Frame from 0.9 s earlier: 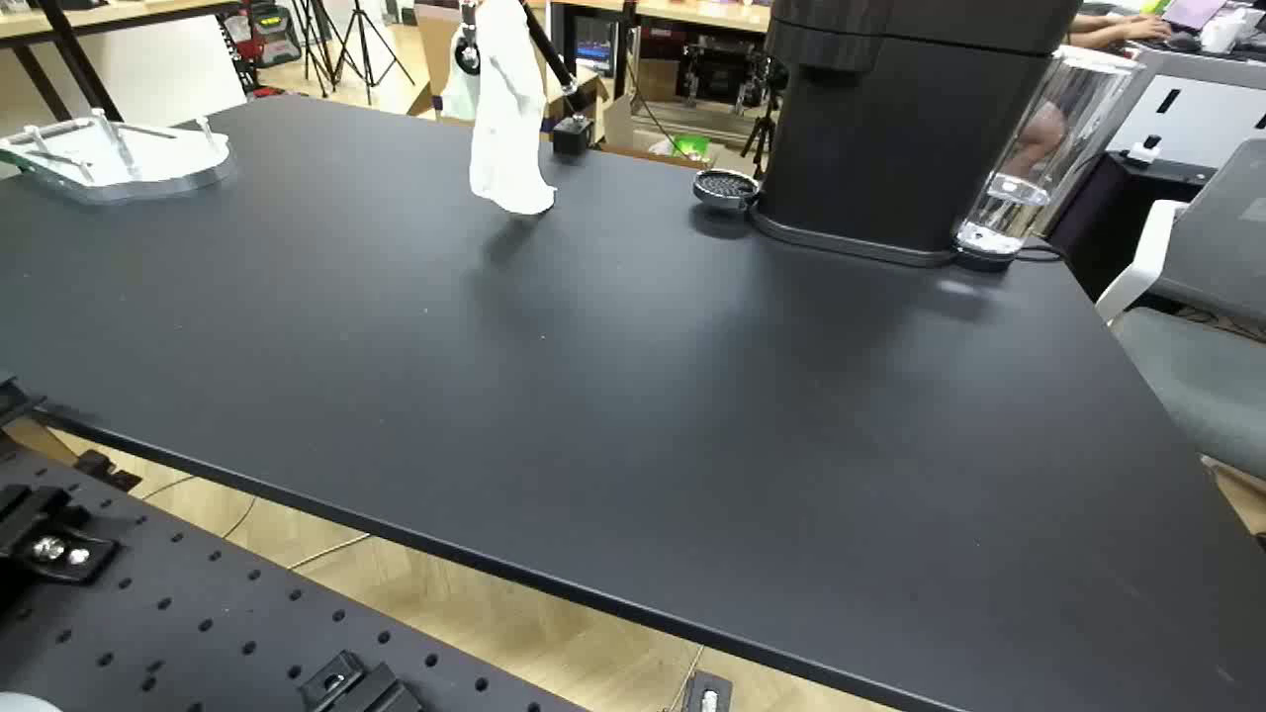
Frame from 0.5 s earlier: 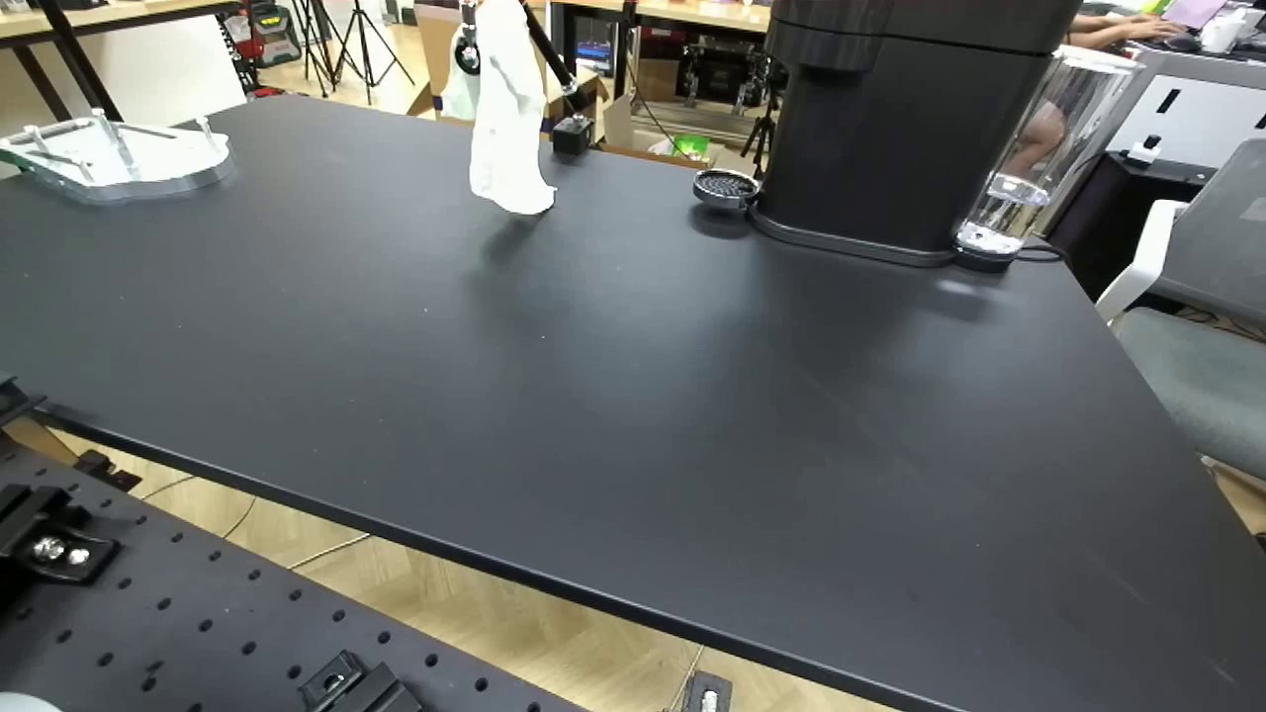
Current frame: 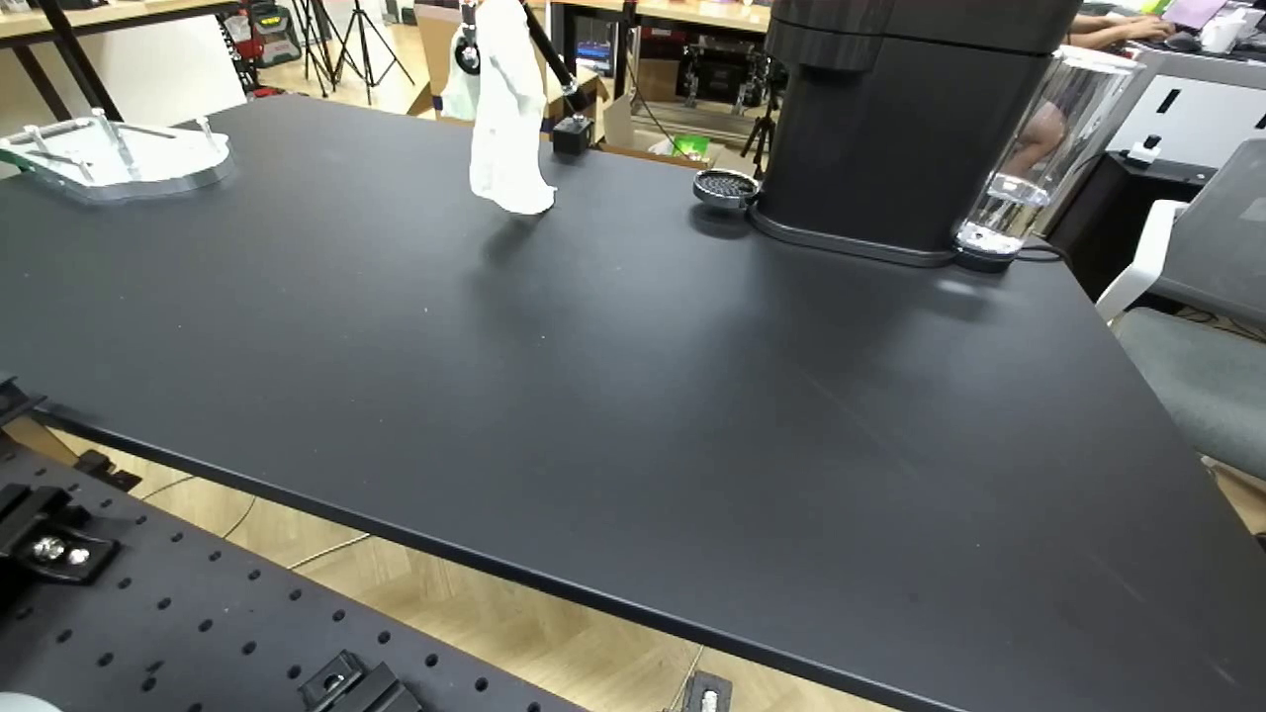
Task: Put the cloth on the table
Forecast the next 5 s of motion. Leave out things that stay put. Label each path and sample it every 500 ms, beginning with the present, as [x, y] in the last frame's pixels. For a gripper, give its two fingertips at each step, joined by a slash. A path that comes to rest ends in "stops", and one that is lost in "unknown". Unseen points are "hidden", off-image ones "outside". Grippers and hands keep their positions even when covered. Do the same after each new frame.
black robot gripper: outside outside outside outside outside outside outside [519, 38]/[564, 30] [503, 39]/[543, 34] [507, 35]/[514, 33] [508, 26]/[514, 24]

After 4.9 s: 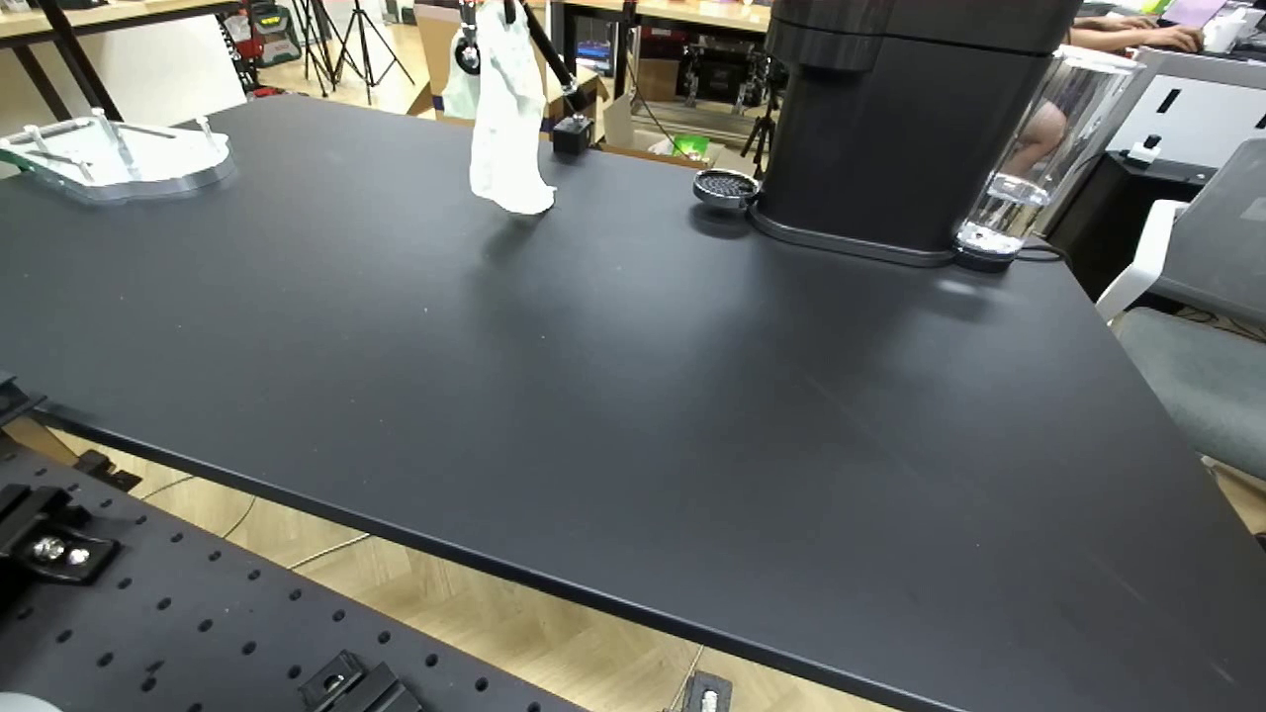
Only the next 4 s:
white cloth: [504, 103] [507, 87] [509, 70] [504, 56] [493, 65] [531, 105] [564, 166] [564, 230] [566, 247]
black robot gripper: [508, 26]/[514, 24] outside outside outside outside outside [566, 60]/[576, 60] [542, 81]/[588, 83] outside

